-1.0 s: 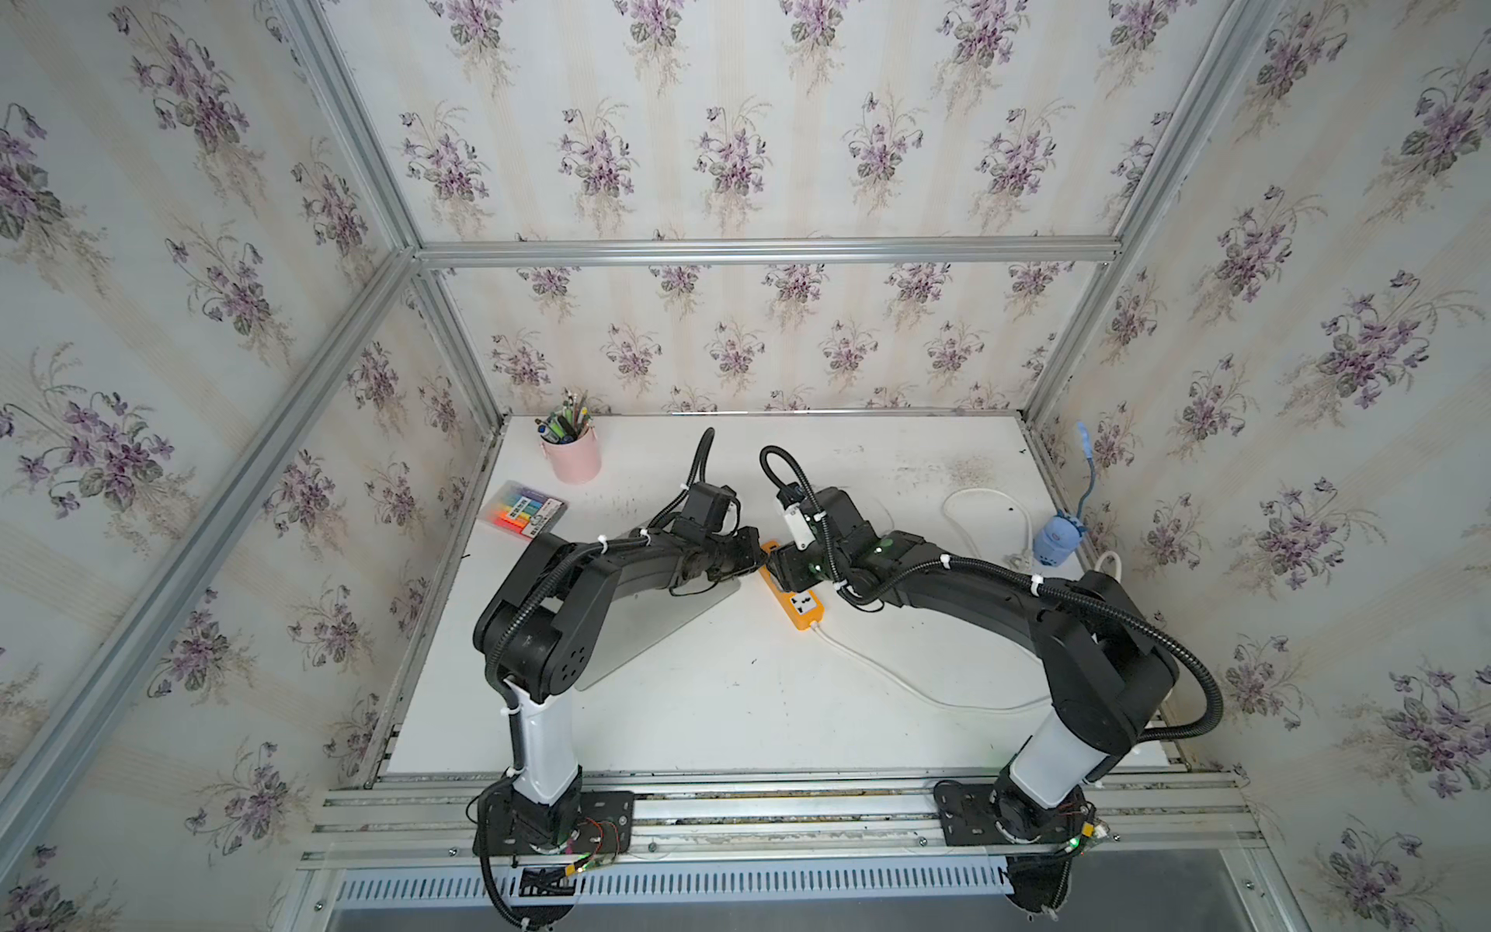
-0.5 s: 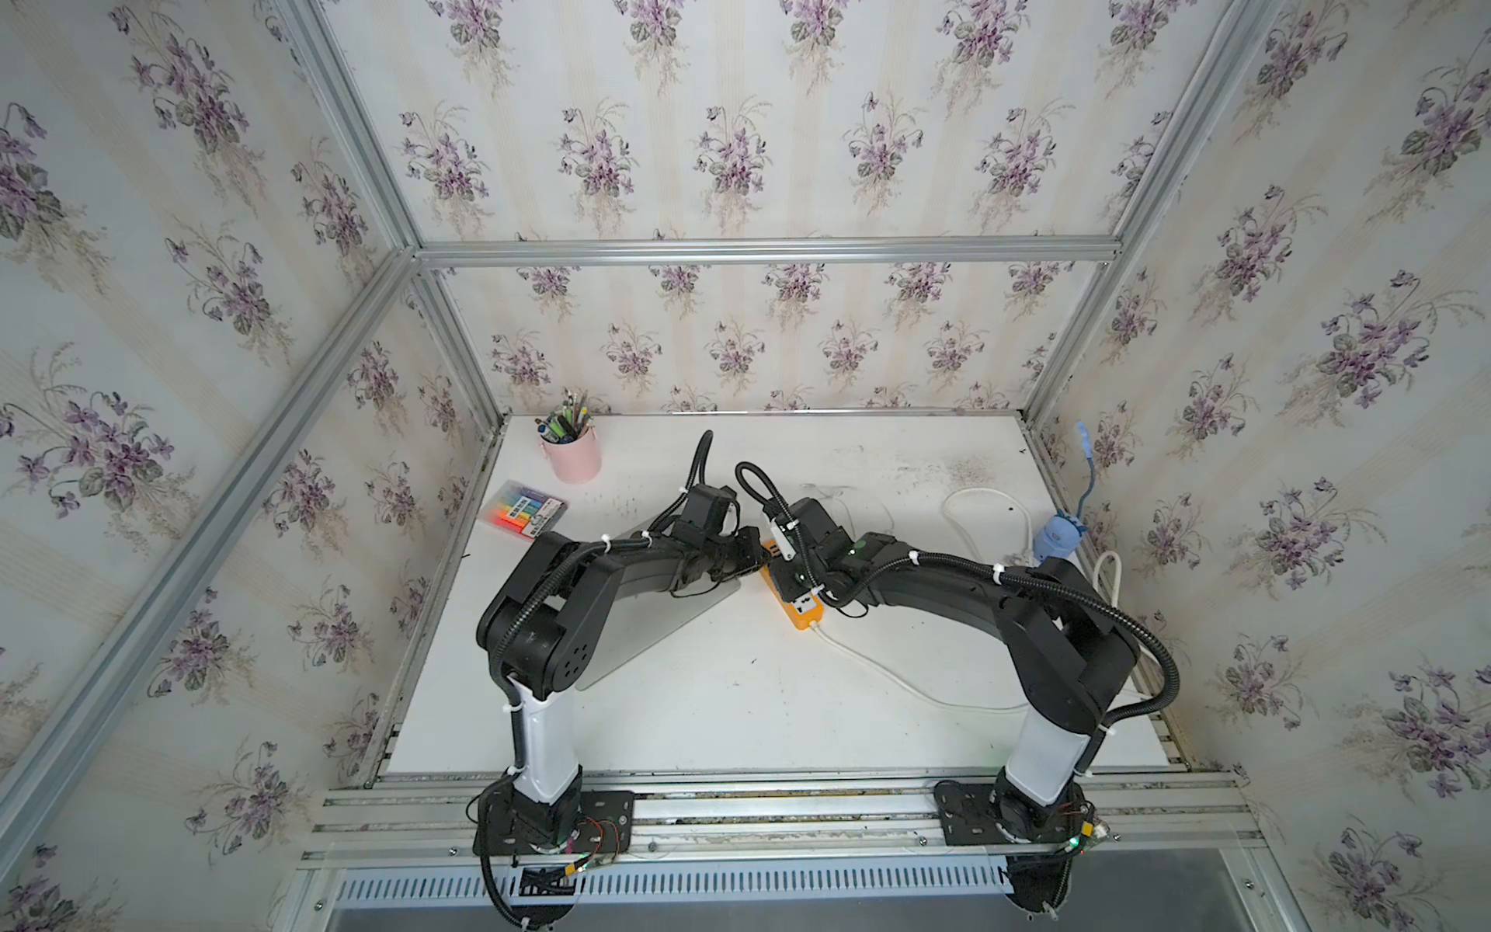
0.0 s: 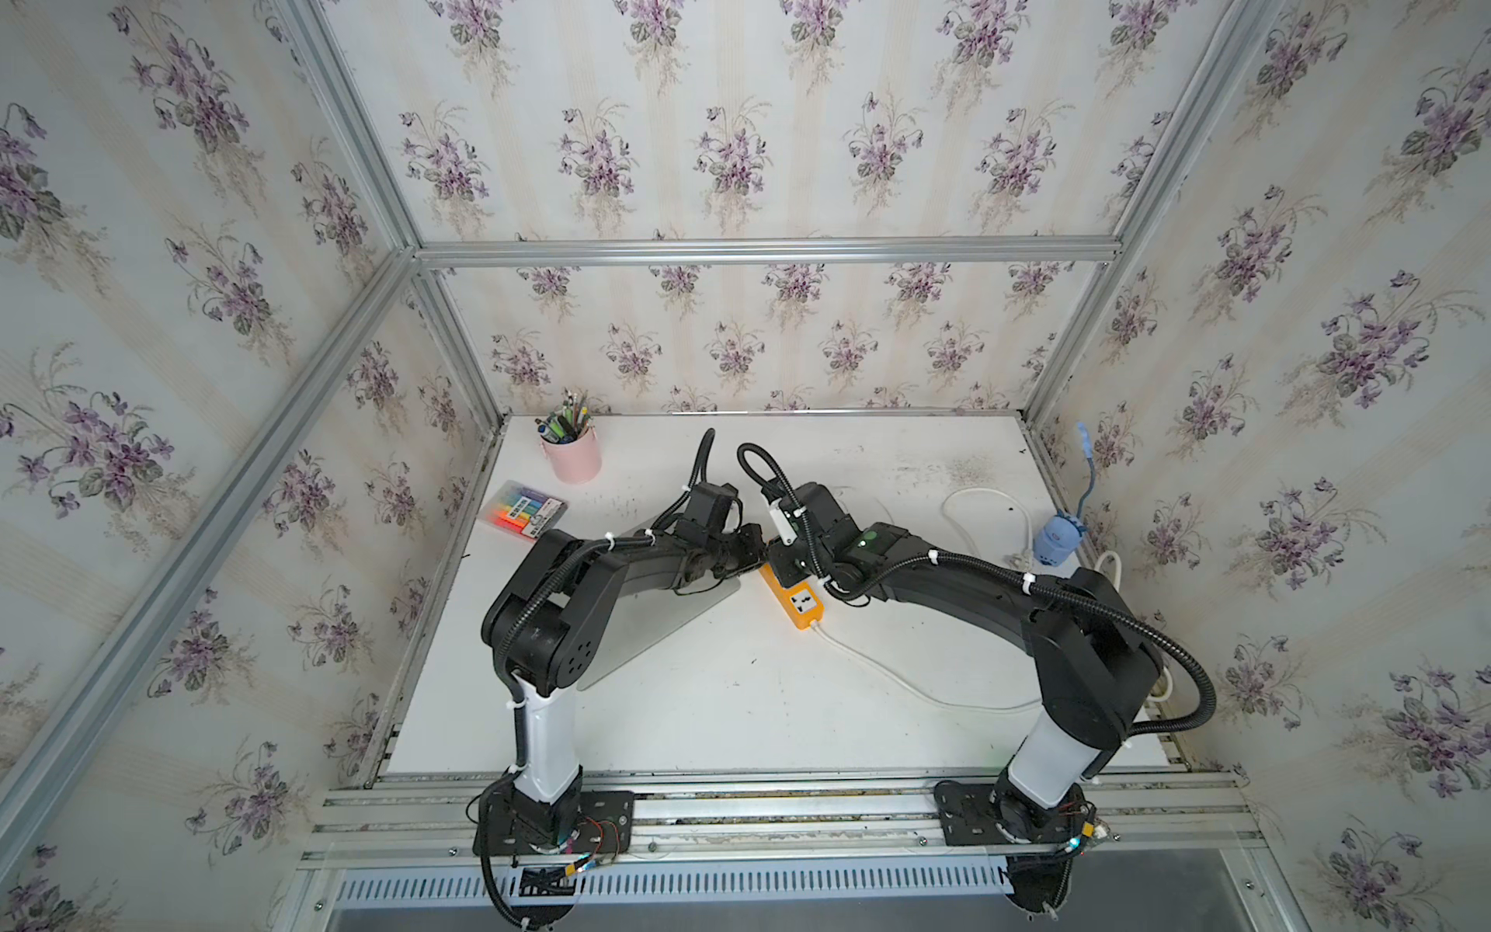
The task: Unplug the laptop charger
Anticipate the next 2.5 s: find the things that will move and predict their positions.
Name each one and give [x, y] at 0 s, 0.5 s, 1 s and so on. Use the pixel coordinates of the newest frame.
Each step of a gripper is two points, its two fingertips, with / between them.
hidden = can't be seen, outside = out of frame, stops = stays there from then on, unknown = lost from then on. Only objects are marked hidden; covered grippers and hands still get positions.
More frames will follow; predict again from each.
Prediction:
pink charger plug: [783, 564] [895, 571] stops
robot's left gripper: [768, 556]/[770, 556] [761, 547]/[767, 545] [707, 525]/[749, 512] [616, 511]/[668, 501] [571, 535]/[628, 533] [577, 560]/[632, 560]
robot's right gripper: [771, 551]/[783, 545] [897, 566]/[910, 567] [878, 571]/[888, 574] [900, 574]/[925, 578] [934, 543]/[984, 550] [944, 548]/[1000, 553]

